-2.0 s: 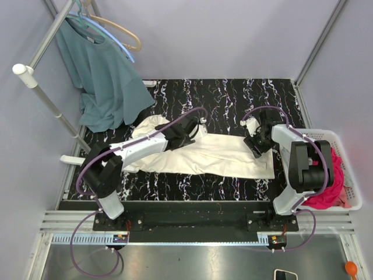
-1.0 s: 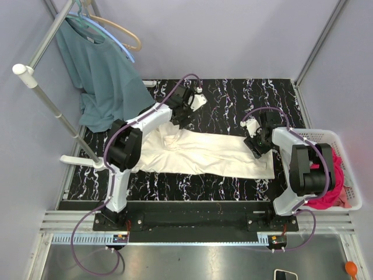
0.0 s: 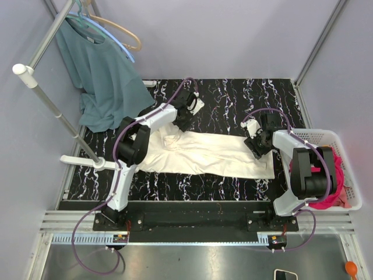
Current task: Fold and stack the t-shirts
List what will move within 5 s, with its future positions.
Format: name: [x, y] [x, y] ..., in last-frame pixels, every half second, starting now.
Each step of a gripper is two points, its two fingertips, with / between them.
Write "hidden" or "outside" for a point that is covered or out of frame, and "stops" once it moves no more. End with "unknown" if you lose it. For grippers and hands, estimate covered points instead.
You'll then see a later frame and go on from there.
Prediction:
robot's left gripper: [174, 120]/[183, 129] [173, 121]/[179, 128] [176, 127]/[176, 127] [173, 126]/[173, 126] [160, 125]/[160, 125] [145, 132]/[145, 132] [134, 131]/[141, 141] [139, 121]/[150, 134] [144, 124]/[155, 138] [146, 131]/[156, 145] [144, 134]/[154, 149]
robot's right gripper: [255, 157]/[264, 150] [255, 157]/[264, 150] [255, 157]/[264, 150] [255, 157]/[264, 150] [255, 157]/[264, 150] [255, 157]/[264, 150] [256, 157]/[264, 150] [255, 161]/[266, 152] [254, 153]/[267, 143] [251, 151]/[264, 141] [250, 152]/[263, 142]

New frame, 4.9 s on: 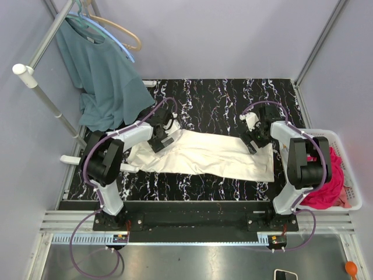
cream t-shirt: [200, 154] [203, 150] [205, 144] [205, 137] [204, 133] [201, 135] [199, 136] stops
robot's left gripper: [145, 133]/[155, 148] [146, 130]/[154, 146] [152, 111]/[159, 127] [162, 95]/[168, 111] [173, 84]/[175, 99] [185, 78]/[184, 92] [197, 76]/[194, 89] [197, 77]/[196, 89] [182, 61]/[185, 75] [165, 112]/[174, 130] [167, 166]/[171, 185]
robot's right gripper: [250, 152]/[263, 142] [251, 152]/[263, 141] [251, 152]/[263, 140] [247, 153]/[258, 141] [234, 160]/[242, 146] [220, 168]/[226, 153] [204, 175]/[209, 158] [202, 179]/[206, 162] [205, 173]/[210, 155] [218, 175]/[226, 157] [216, 190]/[220, 173]

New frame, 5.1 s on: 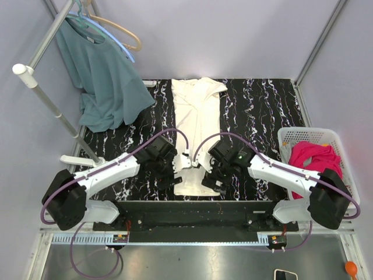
robot's left gripper: [168, 167]/[171, 186] [171, 173]/[173, 191] [177, 165]/[180, 182] [164, 147]/[171, 163] [153, 151]/[160, 167] [152, 151]/[159, 167] [152, 152]/[159, 168] stops
robot's right gripper: [215, 191]/[220, 174] [218, 198]/[220, 180] [226, 201]/[227, 183] [218, 198]/[218, 181] [206, 195]/[207, 179] [206, 194]/[206, 180] [206, 189]/[206, 185] [209, 187]/[209, 186] [216, 191]/[216, 190] [219, 192]/[219, 190] [224, 199]/[224, 190]

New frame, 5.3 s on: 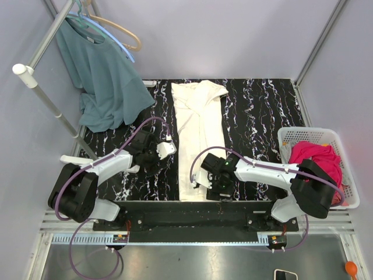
robot's left gripper: [152, 155]/[159, 171] [153, 153]/[159, 169] [163, 161]/[167, 180] [176, 173]/[177, 192] [181, 180]/[181, 199] [184, 181]/[184, 200] [185, 183]/[186, 195] [186, 188]/[186, 188] [179, 167]/[179, 167] [180, 164]/[180, 164] [180, 164]/[180, 164]
robot's right gripper: [225, 202]/[225, 188] [218, 200]/[218, 184] [221, 202]/[221, 186] [229, 201]/[229, 184] [235, 194]/[236, 177] [243, 192]/[244, 175] [241, 189]/[242, 172] [240, 186]/[241, 169] [239, 185]/[240, 168] [218, 185]/[220, 169] [213, 196]/[213, 181]

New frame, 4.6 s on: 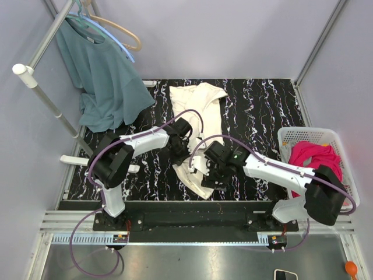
cream t-shirt: [198, 138] [198, 138] [198, 138] [198, 138] [197, 138] [197, 138] [197, 134] [197, 127] [197, 123] [196, 120] [196, 117]
robot's left gripper: [180, 164]/[180, 164] [180, 164]/[180, 164] [180, 164]/[180, 164] [180, 164]/[180, 164] [176, 167]/[176, 167] [176, 175]/[176, 175] [174, 168]/[174, 168] [174, 150]/[174, 150] [176, 137]/[176, 137] [175, 127]/[175, 127] [174, 119]/[174, 119]
robot's right gripper: [216, 189]/[217, 173] [211, 197]/[211, 182] [208, 199]/[207, 186] [206, 197]/[206, 189] [207, 193]/[207, 192] [212, 191]/[212, 191] [216, 181]/[216, 181] [219, 159]/[219, 159] [220, 146]/[220, 146] [218, 135]/[218, 135] [217, 127]/[217, 127]

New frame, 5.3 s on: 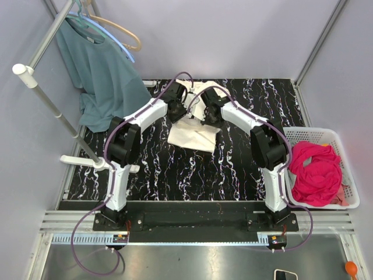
robot's left gripper: [172, 114]/[177, 121] [169, 109]/[175, 117] [169, 117]/[177, 129] [178, 119]/[184, 132] [183, 120]/[187, 132] [182, 123]/[185, 134] [181, 118]/[183, 125] [182, 122]/[182, 124] [180, 115]/[180, 115] [171, 102]/[178, 116] [162, 95]/[172, 111]
robot's right gripper: [218, 127]/[219, 124] [218, 122]/[219, 117] [220, 125]/[223, 115] [226, 126]/[230, 116] [240, 122]/[246, 112] [243, 121]/[249, 112] [243, 126]/[249, 117] [243, 127]/[249, 118] [243, 129]/[249, 120] [238, 132]/[245, 122] [216, 146]/[223, 133]

